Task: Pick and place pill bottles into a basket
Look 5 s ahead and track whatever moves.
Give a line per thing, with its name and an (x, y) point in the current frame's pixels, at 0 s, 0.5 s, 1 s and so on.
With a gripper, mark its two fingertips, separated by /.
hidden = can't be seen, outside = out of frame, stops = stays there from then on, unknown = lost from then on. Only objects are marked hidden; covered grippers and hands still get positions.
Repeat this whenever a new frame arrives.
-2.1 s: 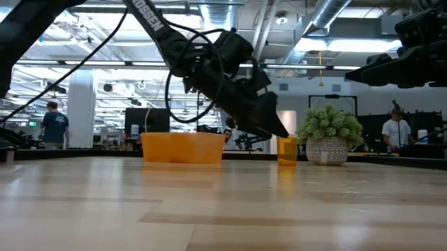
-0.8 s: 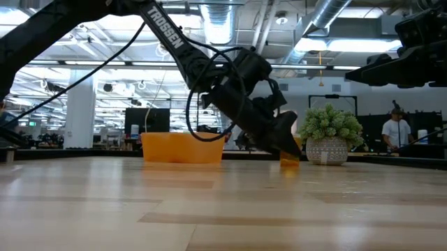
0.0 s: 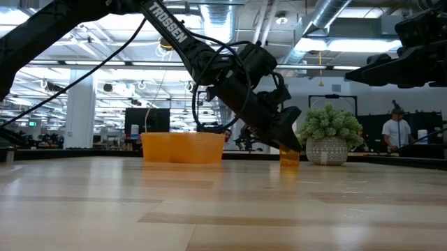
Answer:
amber pill bottle: (290, 152) (277, 101) (233, 96) (216, 117) (206, 130) hidden hidden hidden hidden hidden hidden
robot's left gripper: (290, 150)/(300, 151) (277, 103)/(285, 103) (234, 96)/(241, 95) (214, 113)/(222, 111) (208, 121)/(216, 119) (207, 131)/(216, 130) (206, 133)/(216, 132) (212, 119)/(222, 117) (206, 30)/(208, 17) (147, 0)/outside outside

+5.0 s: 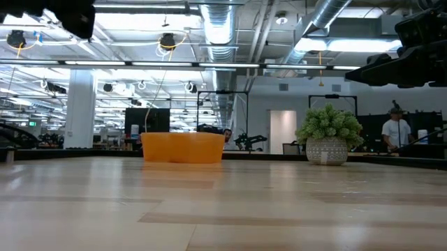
robot's left gripper: outside outside outside (65, 37)/(14, 15) (61, 38)/(8, 12) stops
robot's right gripper: (360, 77)/(345, 77) (360, 77)/(345, 77) (360, 77)/(345, 77) (360, 77)/(345, 77) (360, 77)/(345, 77) (355, 31)/(342, 55) outside/(373, 11) outside/(418, 9) outside outside outside

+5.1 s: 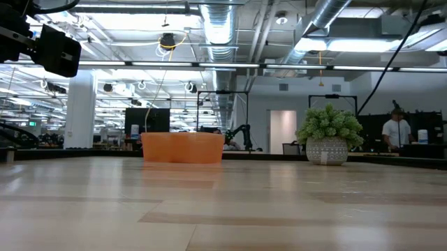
amber pill bottle with white cap: hidden hidden (437, 153) (304, 116) (231, 78) (214, 93) (206, 110) (205, 119) (206, 121) hidden hidden
robot's right gripper: outside outside outside/(418, 129) (290, 95)/(282, 98) (234, 67)/(235, 68) (219, 84)/(222, 85) (201, 103)/(204, 105) (207, 108)/(209, 109) (210, 110)/(212, 111) (207, 107)/(210, 110) (204, 99)/(203, 106)

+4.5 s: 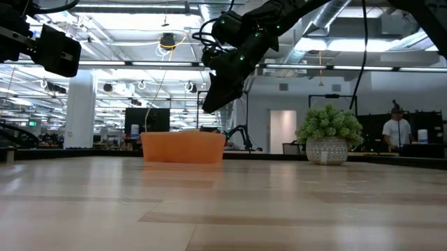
robot's right gripper: (207, 107)/(210, 110) (204, 99)/(203, 106) (232, 45)/(222, 61) outside/(290, 11) outside outside outside outside/(396, 15) (440, 12)/(393, 32) (432, 21)/(389, 40) (432, 21)/(389, 40)

